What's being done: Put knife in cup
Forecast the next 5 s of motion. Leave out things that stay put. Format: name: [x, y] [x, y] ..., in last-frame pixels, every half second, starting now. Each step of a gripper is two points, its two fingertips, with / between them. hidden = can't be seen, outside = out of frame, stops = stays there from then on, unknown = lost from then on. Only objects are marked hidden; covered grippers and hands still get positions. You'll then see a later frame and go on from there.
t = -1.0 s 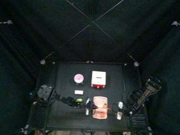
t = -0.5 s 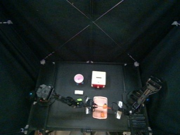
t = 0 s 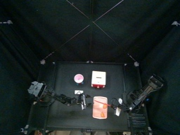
red plastic knife: [105, 104] [103, 96] [101, 89] [97, 83] [93, 81] [90, 80] [87, 79] [84, 79] [83, 78] stops
robot's left gripper: [92, 97]/[93, 104] [81, 85]/[84, 91] [72, 74]/[76, 78] [68, 76]/[72, 79] [67, 77]/[71, 80] stops
robot's right gripper: [110, 106]/[110, 105] [108, 99]/[108, 98] [106, 92]/[106, 92] [103, 85]/[103, 85] [99, 82]/[99, 82] [95, 80]/[95, 79] [91, 78]/[91, 78] [88, 77]/[88, 77] [87, 77]/[87, 77] [85, 77]/[86, 76] [85, 78]/[86, 76]

